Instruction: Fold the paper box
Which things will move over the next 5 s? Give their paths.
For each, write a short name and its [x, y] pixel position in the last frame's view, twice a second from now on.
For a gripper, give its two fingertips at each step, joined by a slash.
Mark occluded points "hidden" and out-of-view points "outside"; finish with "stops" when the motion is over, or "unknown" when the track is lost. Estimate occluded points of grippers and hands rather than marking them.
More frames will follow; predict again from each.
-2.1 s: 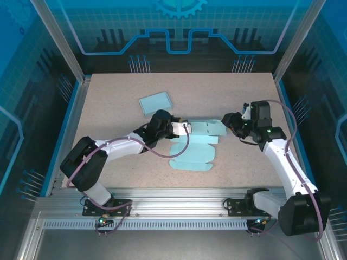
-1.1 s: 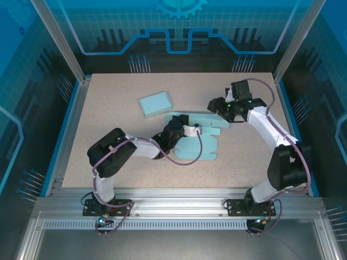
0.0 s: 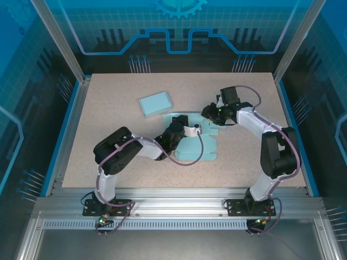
robot's left gripper: [187, 116]/[187, 117] [181, 112]/[183, 120] [178, 115]/[179, 120] [180, 114]/[181, 120] [182, 114]/[182, 114] [180, 116]/[180, 116] [180, 116]/[180, 116] [180, 116]/[180, 116] [182, 116]/[182, 116] [184, 115]/[184, 115] [185, 116]/[185, 116]
robot's right gripper: [202, 115]/[207, 118] [203, 116]/[206, 118] [202, 116]/[206, 118] [203, 116]/[206, 118] [207, 115]/[213, 119] [222, 134]/[228, 138] [219, 132]/[224, 136] [216, 128]/[220, 131] [208, 128]/[213, 130] [207, 131]/[212, 133] [229, 123]/[235, 127]

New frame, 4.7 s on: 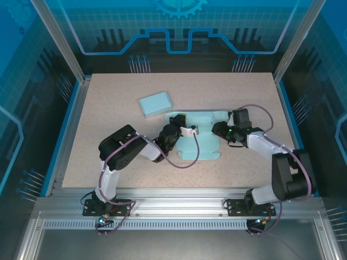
robot's left gripper: [184, 115]/[184, 115] [186, 117]/[186, 117] [186, 118]/[186, 118] [185, 119]/[185, 119] [187, 118]/[187, 118] [188, 118]/[188, 119] [188, 118]/[188, 118] [189, 118]/[189, 118] stops
robot's right gripper: [213, 129]/[219, 133] [237, 120]/[242, 124] [235, 107]/[239, 111] [222, 115]/[226, 119] [221, 122]/[225, 125] [217, 126]/[221, 129] [215, 126]/[221, 128] [210, 131]/[216, 133] [211, 131]/[217, 132] [214, 130]/[224, 132] [238, 131]/[248, 136]

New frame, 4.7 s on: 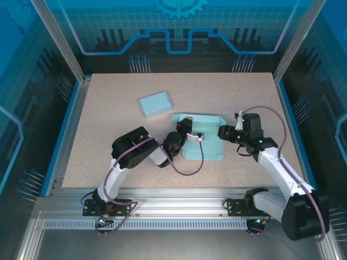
light blue foldable paper box: [201, 136] [201, 136] [201, 136] [200, 136] [200, 135] [200, 135] [200, 135] [200, 134] [202, 134] [207, 134] [212, 135]
robot's left gripper: [191, 119]/[191, 119] [191, 119]/[191, 119] [191, 118]/[191, 118] [190, 118]/[190, 118] [190, 117]/[190, 118] [190, 117]/[190, 118] [190, 118]/[190, 118] [195, 115]/[196, 124] [182, 107]/[195, 118] [145, 98]/[167, 102] [159, 117]/[176, 116]
robot's right gripper: [221, 130]/[231, 132] [235, 134]/[243, 139] [223, 129]/[233, 132] [218, 128]/[227, 130] [217, 129]/[224, 130] [215, 129]/[223, 130] [212, 126]/[219, 127] [215, 125]/[217, 125] [216, 123]/[217, 123] [226, 116]/[228, 116] [227, 122]/[229, 122]

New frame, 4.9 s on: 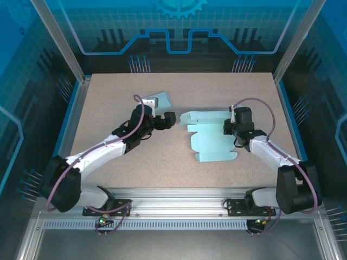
robot's left gripper: [155, 115]/[173, 114] [169, 117]/[184, 116] [173, 115]/[189, 114] [176, 116]/[193, 116] [183, 115]/[200, 117] [178, 122]/[194, 123] [170, 133]/[185, 132] [184, 135]/[194, 134] [192, 128]/[199, 128] [198, 126]/[204, 126] [190, 137]/[198, 138]

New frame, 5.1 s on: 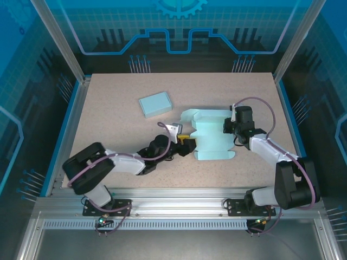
robot's left gripper: [188, 137]/[196, 139] [156, 120]/[166, 120] [160, 111]/[170, 112] [173, 109]/[182, 111] [179, 116]/[187, 117] [179, 121]/[187, 122] [186, 125]/[194, 126] [187, 125]/[195, 128] [192, 118]/[200, 124] [195, 115]/[202, 120] [195, 114]/[198, 115]

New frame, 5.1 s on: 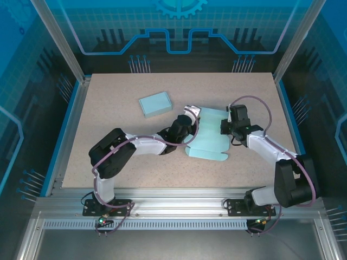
light blue foldable paper box: [209, 134] [205, 141] [201, 148] [196, 152] [191, 145] [186, 139] [179, 137] [175, 137] [176, 141] stops
robot's left gripper: [194, 115]/[197, 116] [187, 126]/[190, 127] [179, 143]/[181, 143] [176, 140]/[177, 140] [174, 135]/[175, 135] [172, 132]/[173, 132] [165, 132]/[166, 132] [159, 131]/[160, 132] [160, 133]/[167, 137] [160, 124]/[176, 130] [142, 126]/[162, 128]
robot's right gripper: [225, 124]/[226, 124] [221, 134]/[222, 134] [214, 143]/[215, 143] [208, 140]/[210, 139] [204, 139]/[207, 139] [194, 140]/[205, 140] [198, 136]/[209, 138] [200, 136]/[212, 138] [203, 136]/[215, 138] [199, 138]/[211, 139] [187, 142]/[199, 142]

